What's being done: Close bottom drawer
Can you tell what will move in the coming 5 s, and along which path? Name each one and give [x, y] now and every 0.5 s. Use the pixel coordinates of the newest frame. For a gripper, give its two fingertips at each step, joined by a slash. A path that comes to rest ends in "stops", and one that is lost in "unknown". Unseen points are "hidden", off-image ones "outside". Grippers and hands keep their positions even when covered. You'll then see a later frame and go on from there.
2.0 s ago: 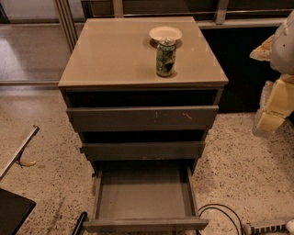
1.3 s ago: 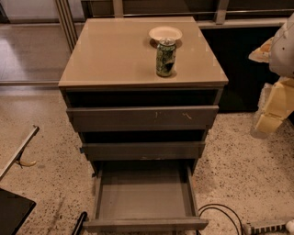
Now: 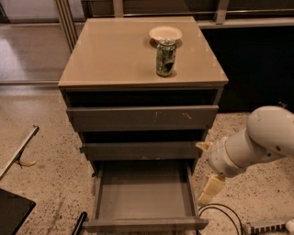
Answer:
robot gripper with yellow fingers: [196, 145]/[199, 204] [192, 150]/[194, 209] [188, 156]/[189, 214] [185, 162]/[187, 218] [187, 168]/[189, 219] [185, 178]/[187, 224] [184, 185]/[184, 229] [184, 189]/[183, 231] [182, 191]/[180, 231] [180, 193]/[178, 231] [177, 196]/[175, 229]

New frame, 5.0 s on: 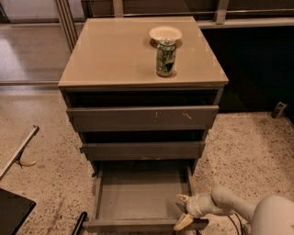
grey bottom drawer: [145, 196] [145, 194] [145, 190] [145, 186] [145, 183] [145, 181] [144, 178] [144, 170] [144, 166] stops
robot gripper with yellow fingers: [177, 196]/[175, 229] [174, 199]/[173, 224] [172, 199]/[171, 218] [171, 193]/[169, 213] [170, 189]/[168, 209] [168, 187]/[166, 206] [168, 184]/[165, 201] [167, 181]/[165, 190] [170, 177]/[168, 185] [173, 177]/[170, 186] [172, 188]/[172, 190]

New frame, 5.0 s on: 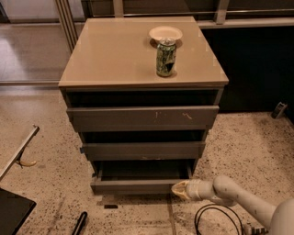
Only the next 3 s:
grey bottom drawer: [144, 166] [144, 166] [144, 165] [144, 163] [144, 160] [144, 158] [144, 157]
robot gripper with yellow fingers: [172, 188]/[172, 190] [170, 191]/[170, 193] [168, 188]/[168, 190] [166, 182]/[166, 184] [165, 178]/[165, 180] [167, 177]/[165, 184] [172, 174]/[167, 197]

